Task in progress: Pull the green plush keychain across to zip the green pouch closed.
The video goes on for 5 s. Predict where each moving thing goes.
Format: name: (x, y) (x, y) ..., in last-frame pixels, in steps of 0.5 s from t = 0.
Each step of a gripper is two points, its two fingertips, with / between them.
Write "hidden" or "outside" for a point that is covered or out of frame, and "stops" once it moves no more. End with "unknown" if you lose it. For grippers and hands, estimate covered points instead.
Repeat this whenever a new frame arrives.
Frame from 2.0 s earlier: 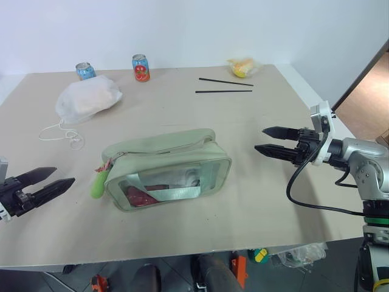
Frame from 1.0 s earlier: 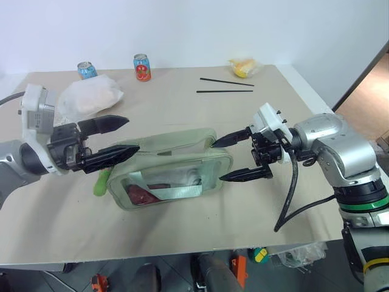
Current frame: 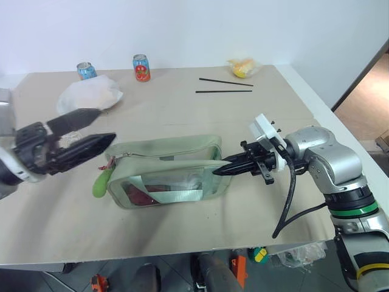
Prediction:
green zippered pouch: (167, 171) (177, 164) stops
green plush keychain: (101, 183) (112, 170) (112, 171) (112, 173) (112, 173) (117, 167) (128, 151) (139, 135) (151, 134) stops
left gripper: (102, 111)/(117, 134) (86, 170)/(100, 182) (108, 166)/(123, 181) (108, 163)/(110, 164) (102, 163)/(108, 169) (107, 159)/(114, 164) (122, 148)/(127, 152) (138, 137)/(141, 140) (151, 145)/(160, 159) (115, 127)/(127, 146) (113, 170)/(126, 186)
right gripper: (214, 165)/(212, 173) (219, 150)/(218, 156) stops

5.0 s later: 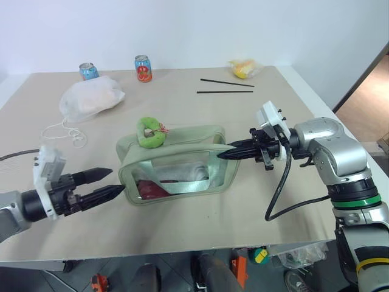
green zippered pouch: (177, 164) (181, 165) (185, 165) (182, 165) (187, 167) (187, 167) (188, 167) (190, 166) (193, 168) (192, 171) (190, 169)
green plush keychain: (151, 132) (153, 136) (154, 141) (154, 141) (156, 141) (156, 139) (155, 138) (181, 127) (232, 130) (250, 160) hidden
left gripper: (113, 170)/(126, 186) (129, 168)/(137, 178) (142, 169)/(145, 171) (145, 169)/(148, 171) (147, 167)/(150, 169) (148, 166)/(151, 168) (148, 165)/(151, 167) (150, 165)/(153, 166) (154, 166)/(157, 168) (154, 168)/(157, 169) (150, 166)/(153, 167)
right gripper: (218, 150)/(216, 156) (221, 146)/(219, 151) (224, 141)/(222, 146) (207, 117)/(210, 145) (162, 118)/(167, 151) (159, 129)/(162, 151) (156, 140)/(157, 151) (183, 129)/(183, 136) (232, 127)/(231, 132) (244, 155)/(244, 159) (246, 145)/(245, 149)

